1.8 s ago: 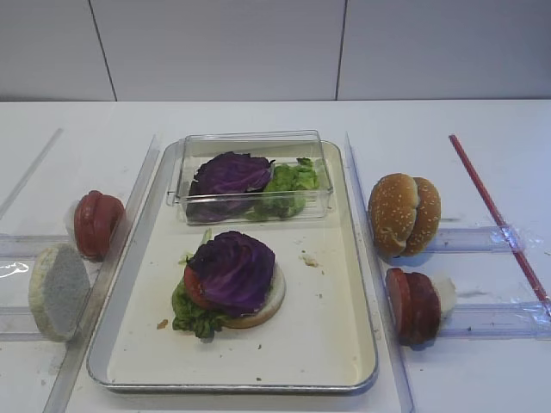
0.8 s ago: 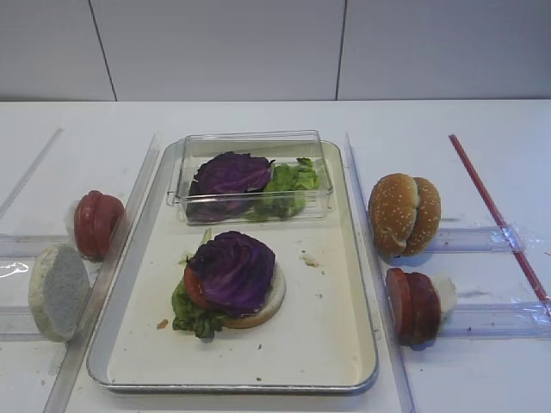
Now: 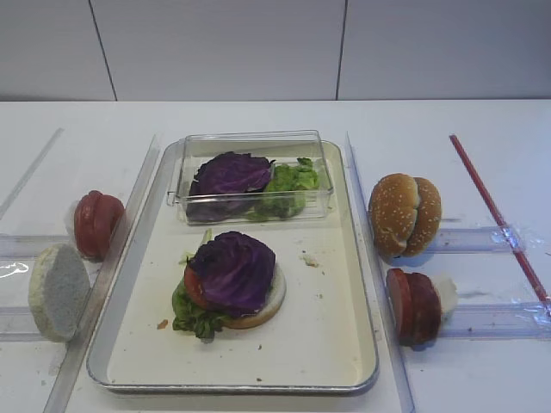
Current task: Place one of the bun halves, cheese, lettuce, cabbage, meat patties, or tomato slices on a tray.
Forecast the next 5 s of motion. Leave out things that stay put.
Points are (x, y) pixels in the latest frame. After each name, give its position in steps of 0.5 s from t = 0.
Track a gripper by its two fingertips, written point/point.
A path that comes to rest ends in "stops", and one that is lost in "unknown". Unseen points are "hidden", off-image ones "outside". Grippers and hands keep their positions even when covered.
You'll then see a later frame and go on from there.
sesame bun top: (393, 215) (393, 215) (393, 215) (393, 215) (393, 215) (393, 215) (393, 215) (391, 215) (391, 216) (388, 201) (389, 173)
robot's right gripper: outside outside (441, 133)/(489, 143) (374, 170)/(415, 175) (377, 177)/(418, 180) (368, 184)/(408, 188) (363, 193)/(401, 198) (369, 207)/(394, 209) (378, 210)/(390, 211) (373, 188)/(385, 190) (374, 158)/(387, 160)

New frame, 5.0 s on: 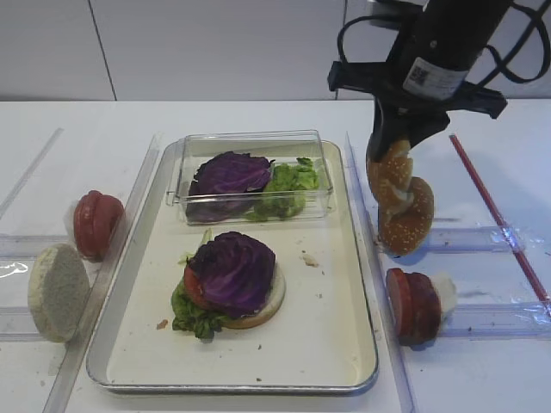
sesame bun top: (389, 173) (338, 171) (286, 169) (195, 209) (202, 207) (214, 224) (219, 238) (224, 248) (231, 253) (239, 254) (238, 252)
robot's right gripper: (374, 158)/(387, 160) (334, 125)/(347, 129) (274, 151)/(287, 154) (173, 202)/(186, 209) (187, 189)/(196, 198) (207, 206)/(215, 215) (213, 223)/(220, 231) (214, 228)/(233, 245) (215, 234)/(242, 257) (230, 239)/(257, 262) (233, 230)/(262, 251)

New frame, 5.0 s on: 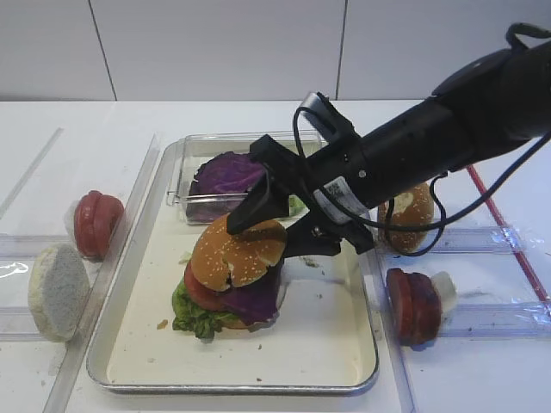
robot's right gripper: (233, 230)/(262, 251) (244, 236)/(276, 254) (276, 214)/(313, 224) (327, 134)/(367, 135) (435, 91)/(480, 88) outside outside outside outside stops

